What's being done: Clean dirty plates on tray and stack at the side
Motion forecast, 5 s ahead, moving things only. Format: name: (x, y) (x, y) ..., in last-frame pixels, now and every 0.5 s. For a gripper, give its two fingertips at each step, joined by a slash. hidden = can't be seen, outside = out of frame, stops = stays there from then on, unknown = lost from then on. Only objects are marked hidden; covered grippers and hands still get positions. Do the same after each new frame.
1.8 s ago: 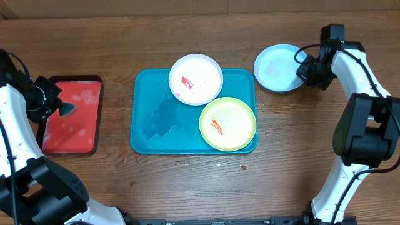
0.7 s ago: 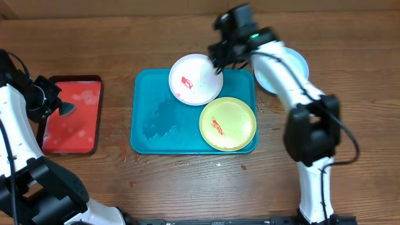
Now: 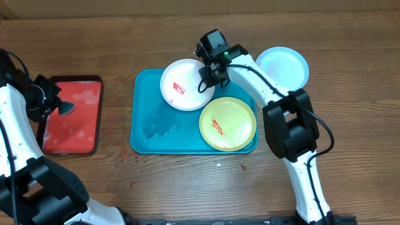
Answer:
white plate: (188, 84) (168, 99) (166, 99) (164, 99) (164, 98) (164, 97) (165, 96) (165, 96) stops
green and pink sponge: (63, 106) (63, 106) (67, 104) (84, 96) (135, 87) (166, 85) (165, 94) (156, 97) (160, 94) (158, 95) (165, 97)
robot's left gripper: (59, 102)/(59, 102) (59, 102)/(59, 102) (63, 100)/(63, 100) (83, 91)/(83, 91) (142, 91)/(142, 90) (166, 88)/(166, 88) (168, 97)/(171, 96) (146, 97)/(146, 97) (166, 90)/(166, 90) (160, 94)/(160, 94) (159, 92)/(159, 92)
robot's right gripper: (207, 80)/(214, 76) (186, 92)/(193, 87) (184, 90)/(191, 85) (188, 89)/(188, 89) (193, 99)/(193, 99) stops

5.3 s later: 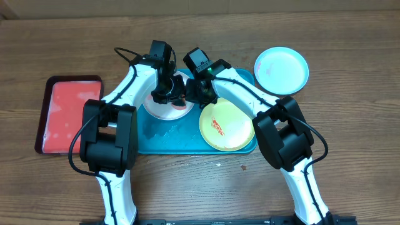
white plate: (168, 95) (166, 95) (164, 95) (165, 96) (165, 98) (171, 91) (166, 76) (165, 69) (166, 73) (209, 62) (272, 47)
green and pink sponge: (178, 99) (163, 97) (156, 91) (166, 91) (151, 97) (95, 94) (61, 100) (56, 104) stops
robot's left gripper: (180, 97)/(180, 97) (158, 96)/(158, 96) (149, 87)/(149, 87) (177, 88)/(177, 88) (143, 98)/(143, 98) (87, 81)/(87, 81) (51, 101)/(51, 101) stops
robot's right gripper: (196, 101)/(196, 101) (194, 101)/(194, 101) (193, 101)/(193, 101) (194, 102)/(194, 102) (194, 102)/(194, 102) (199, 92)/(199, 92) (191, 60)/(191, 60) (169, 60)/(169, 60) (166, 76)/(166, 76) (204, 60)/(204, 60) (302, 57)/(302, 57)

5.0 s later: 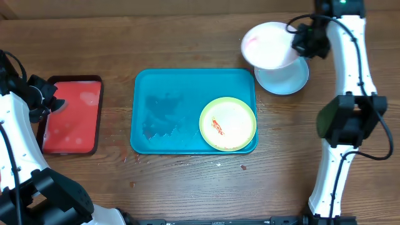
white plate: (270, 46) (281, 63) (282, 71) stops
yellow plate: (227, 124) (227, 124) (227, 124) (227, 124) (227, 124) (227, 124) (220, 121) (204, 115) (196, 111) (190, 103) (182, 100)
green and pink sponge: (56, 104) (56, 104) (56, 104) (56, 104) (57, 105) (57, 105) (57, 105) (57, 105) (59, 104) (80, 93) (131, 88)
robot's left gripper: (50, 101)/(50, 101) (50, 101)/(50, 101) (50, 101)/(50, 101) (50, 101)/(50, 100) (53, 103)/(54, 103) (53, 103)/(53, 102) (53, 103)/(53, 102) (53, 103)/(53, 102) (55, 102)/(55, 101) (71, 92)/(71, 92) (135, 80)/(135, 80)
robot's right gripper: (299, 56)/(300, 56) (303, 71)/(308, 74) (290, 77)/(304, 84) (236, 91)/(248, 87) (235, 99)/(247, 92) (235, 109)/(247, 101) (241, 111)/(244, 110) (220, 104)/(223, 103) (220, 112)/(231, 111) (217, 104)/(217, 104) (207, 98)/(207, 98)

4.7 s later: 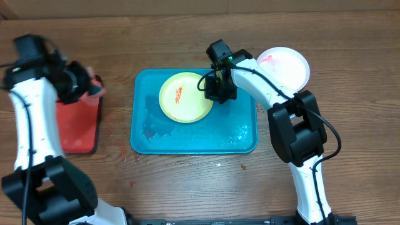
yellow plate: (186, 97) (179, 101) stops
green and pink sponge: (93, 87) (157, 88) (168, 90) (179, 92) (178, 102) (163, 99) (180, 96) (180, 105) (163, 105) (168, 95) (157, 101)
robot's left gripper: (92, 84)/(92, 83) (156, 87)/(156, 86) (167, 85)/(168, 85) (179, 90)/(179, 90) (174, 100)/(174, 100) (154, 96)/(155, 96) (180, 92)/(181, 92) (181, 103)/(181, 103) (152, 99)/(152, 99) (179, 92)/(179, 92) (160, 99)/(160, 99)
robot's right gripper: (213, 99)/(213, 99) (204, 100)/(207, 100) stops

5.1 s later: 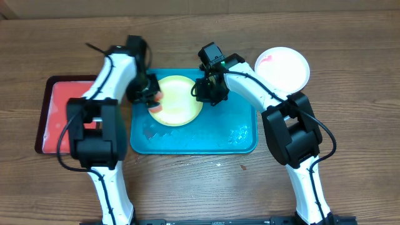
yellow plate: (176, 101) (178, 94) (175, 88) (173, 82) (170, 76) (177, 86) (247, 56) (283, 61) (287, 59) (282, 70) (282, 70)
green and pink sponge: (155, 102) (111, 95) (75, 95) (68, 97) (61, 100) stops
robot's left gripper: (150, 100)/(150, 100) (103, 79)/(103, 79) (66, 94)/(67, 94) (59, 98)/(59, 98) stops
robot's right gripper: (203, 101)/(203, 101) (204, 94)/(204, 94) (194, 75)/(194, 75) (177, 77)/(177, 77) (175, 67)/(175, 67) (197, 67)/(197, 67) (277, 53)/(278, 53) (308, 64)/(308, 64) (311, 68)/(311, 68) (291, 69)/(314, 78) (270, 56)/(295, 60)

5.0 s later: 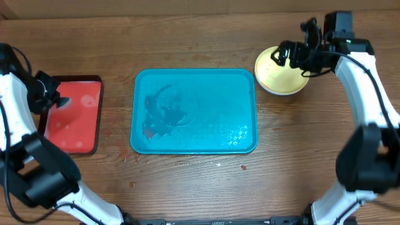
green and pink sponge: (61, 101) (77, 116) stops
robot's left gripper: (59, 100)/(59, 100) (75, 115)/(79, 109) (59, 104)/(71, 87) (48, 91)/(68, 71) (84, 108)/(115, 102) (73, 133)/(114, 125) (80, 150)/(119, 140) (82, 155)/(121, 145) stops
robot's right gripper: (270, 56)/(295, 60) (244, 56)/(277, 48) (242, 59)/(275, 50) (263, 82)/(300, 69) (264, 89)/(300, 74) (259, 81)/(295, 64) (259, 81)/(295, 64) (262, 92)/(297, 75) (277, 108)/(313, 93) (273, 130)/(306, 115) (275, 132)/(309, 119)

